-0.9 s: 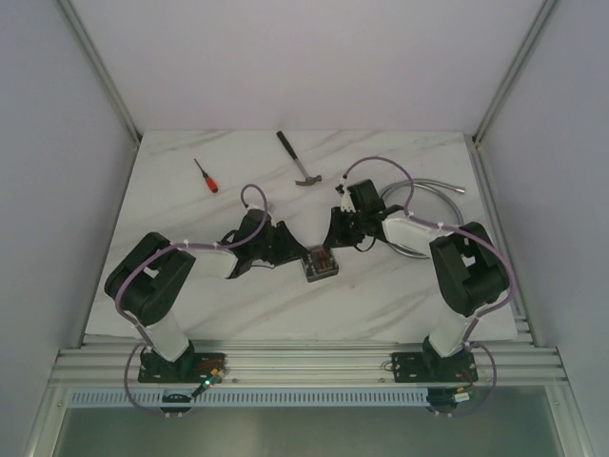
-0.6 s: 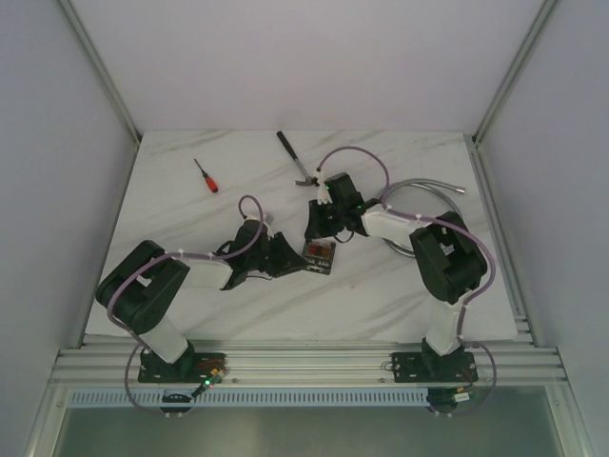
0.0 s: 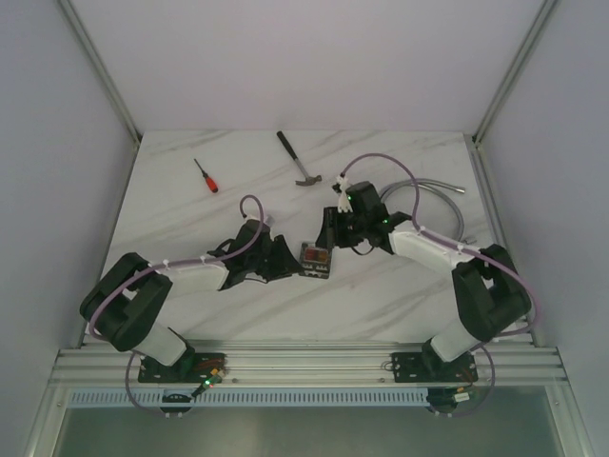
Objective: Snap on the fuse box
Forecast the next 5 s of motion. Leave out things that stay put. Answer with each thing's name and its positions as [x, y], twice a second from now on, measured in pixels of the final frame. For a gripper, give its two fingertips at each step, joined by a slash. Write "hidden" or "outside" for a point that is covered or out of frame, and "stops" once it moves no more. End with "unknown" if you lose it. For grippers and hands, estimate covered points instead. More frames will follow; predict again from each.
robot's left gripper: [291, 273]/[302, 269] [292, 266]/[302, 263] [296, 267]/[303, 264] [298, 266]/[304, 263] [306, 271]/[320, 265] [281, 260]/[300, 255] [287, 260]/[299, 258] [291, 257]/[297, 255] [284, 265]/[296, 261] [208, 233]/[236, 219] [150, 245]/[176, 225]
robot's right gripper: [316, 244]/[329, 243] [320, 264]/[329, 265] [320, 267]/[326, 267] [317, 250]/[323, 251] [311, 237]/[325, 236] [317, 263]/[330, 266] [312, 262]/[320, 265] [313, 264]/[320, 266] [314, 262]/[325, 263] [380, 216]/[413, 222] [427, 234]/[458, 245]

